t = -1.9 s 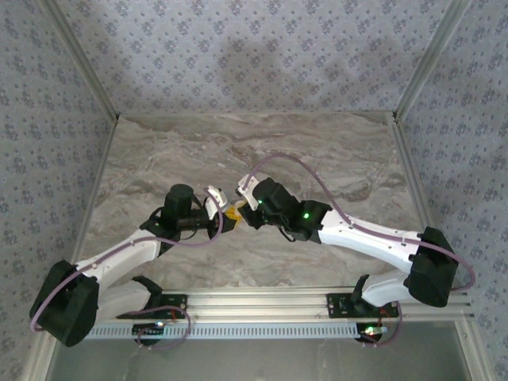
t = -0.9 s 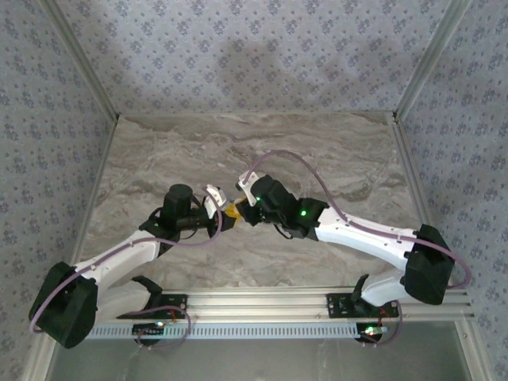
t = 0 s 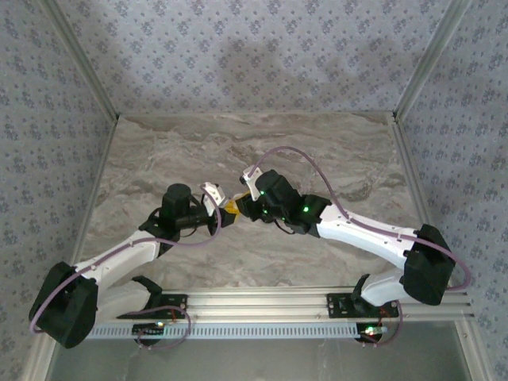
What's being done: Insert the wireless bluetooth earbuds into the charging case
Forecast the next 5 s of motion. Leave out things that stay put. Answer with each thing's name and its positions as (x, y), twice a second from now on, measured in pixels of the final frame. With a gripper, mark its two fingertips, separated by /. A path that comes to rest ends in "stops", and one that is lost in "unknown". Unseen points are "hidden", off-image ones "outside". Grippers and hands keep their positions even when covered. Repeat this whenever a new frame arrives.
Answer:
white charging case: (237, 203) (240, 203) (243, 205) (244, 209) (244, 210) (243, 210) (243, 210) (243, 210) (243, 210) (244, 212) (249, 219)
white earbud: hidden hidden hidden (290, 229) (293, 230) (294, 240) (294, 242) (294, 242) (294, 241) (292, 237) (290, 225)
robot's left gripper: (238, 207)/(240, 211) (239, 206)/(241, 210) (240, 208)/(242, 212) (241, 213)/(243, 217) (240, 214)/(242, 218) (240, 214)/(241, 219) (239, 215)/(241, 219) (239, 215)/(241, 219) (239, 215)/(241, 219) (239, 215)/(241, 219) (245, 224)/(247, 228)
robot's right gripper: (238, 201)/(244, 198) (243, 199)/(248, 196) (266, 204)/(271, 201) (287, 225)/(292, 223) (291, 228)/(296, 226) (290, 233)/(298, 229) (298, 244)/(311, 247) (293, 240)/(303, 245) (293, 239)/(301, 243) (292, 235)/(298, 237) (292, 220)/(297, 221)

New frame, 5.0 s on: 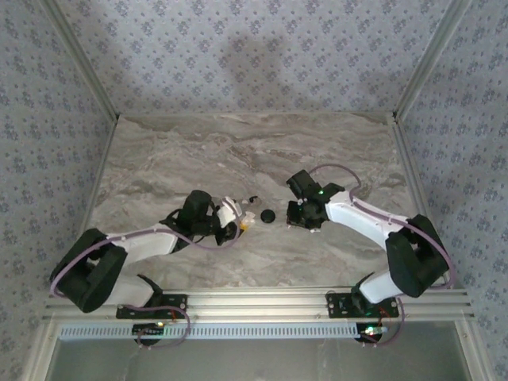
white charging case: (248, 219) (255, 215) (259, 212) (258, 208) (258, 206) (259, 204) (259, 201) stops
robot's left gripper: (244, 223)/(246, 227) (254, 219)/(255, 223) (257, 214)/(258, 218) (258, 211)/(260, 215) (258, 211)/(260, 214) (259, 208)/(261, 211) (260, 204)/(262, 208) stops
robot's right gripper: (292, 221)/(298, 223) (281, 206)/(287, 205) (268, 203)/(274, 201) (262, 204)/(268, 202) (265, 203)/(271, 201) (264, 200)/(270, 198) (266, 199)/(272, 197) (264, 200)/(269, 197) (261, 201)/(268, 199) (260, 201)/(270, 197) (257, 200)/(271, 194)

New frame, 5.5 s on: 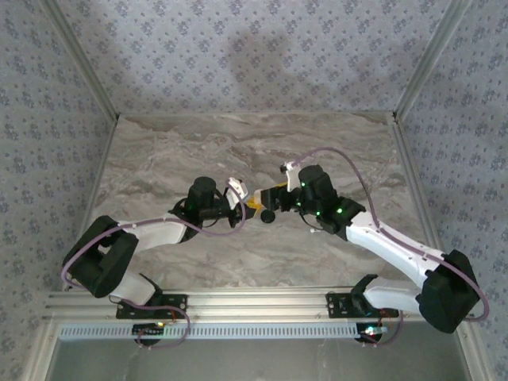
robot's right gripper: (261, 193)/(274, 189) (267, 193)/(273, 193) (265, 197)/(268, 198) (263, 198)/(266, 198) (260, 197)/(264, 198) (259, 197)/(264, 197) (256, 197)/(264, 197) (260, 198)/(269, 198) (263, 197)/(267, 197) stops

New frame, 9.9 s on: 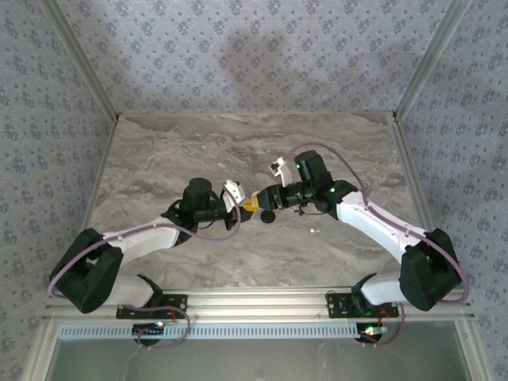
robot's right gripper: (254, 202)/(261, 200) (253, 200)/(263, 198) (260, 197)/(272, 194) (269, 194)/(274, 193) (266, 197)/(269, 197) (264, 198)/(267, 198) (262, 196)/(265, 196) (259, 197)/(263, 197) (265, 199)/(272, 198) (304, 219)/(317, 219) (315, 224)/(331, 227)

